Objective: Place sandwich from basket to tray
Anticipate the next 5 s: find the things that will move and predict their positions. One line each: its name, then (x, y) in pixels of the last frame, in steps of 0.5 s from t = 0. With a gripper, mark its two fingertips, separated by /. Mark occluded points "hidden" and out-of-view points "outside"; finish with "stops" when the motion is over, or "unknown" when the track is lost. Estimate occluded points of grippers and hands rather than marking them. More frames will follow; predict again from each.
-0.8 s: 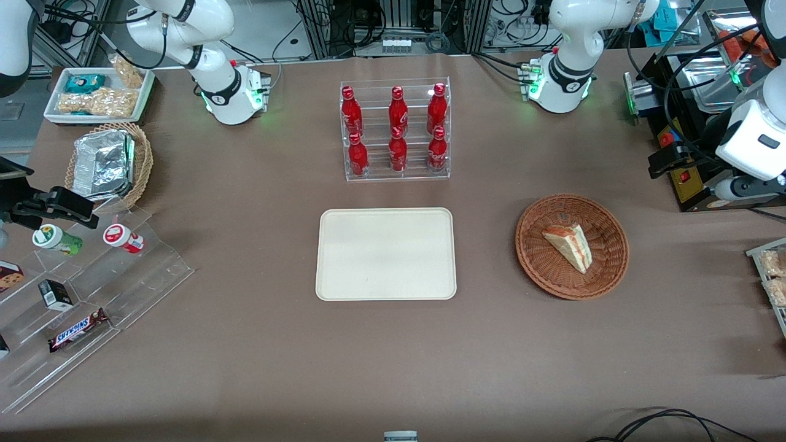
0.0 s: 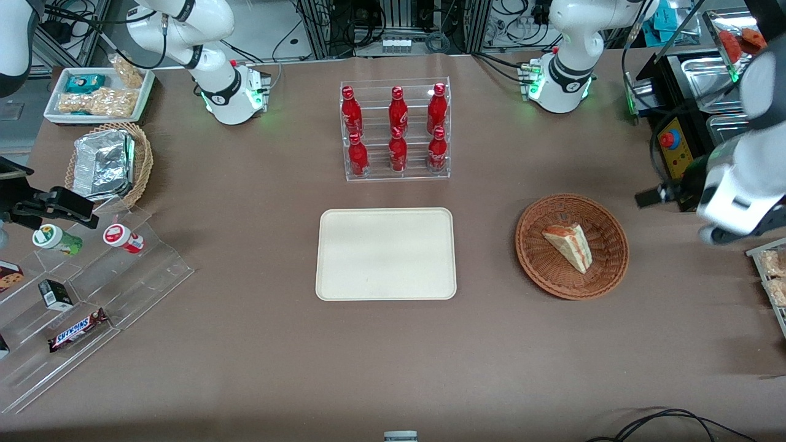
triangular sandwich: (570, 246) (570, 246) (570, 246) (570, 246) (570, 247) (543, 249) (476, 248) (419, 248) (405, 253) (391, 258) (391, 258)
gripper: (639, 201)/(683, 187) (597, 254)/(625, 232) (576, 252)/(596, 228) (569, 251)/(588, 227) (557, 250)/(572, 230) (573, 241)/(577, 235) (503, 221)/(508, 218) (407, 231)/(413, 230) (379, 246)/(398, 243) (381, 252)/(417, 243) (475, 218)/(518, 207)

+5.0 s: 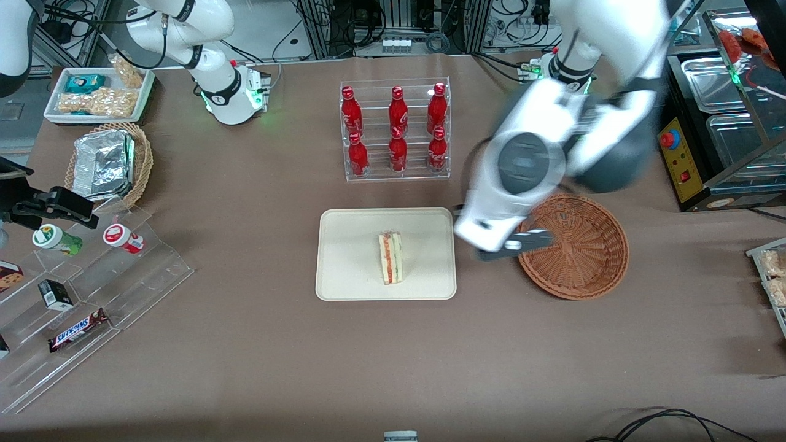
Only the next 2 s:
gripper: (472, 218)/(515, 207) (609, 212)/(657, 200) (663, 200)/(711, 186) (658, 162)/(708, 151) (640, 160)/(692, 152)

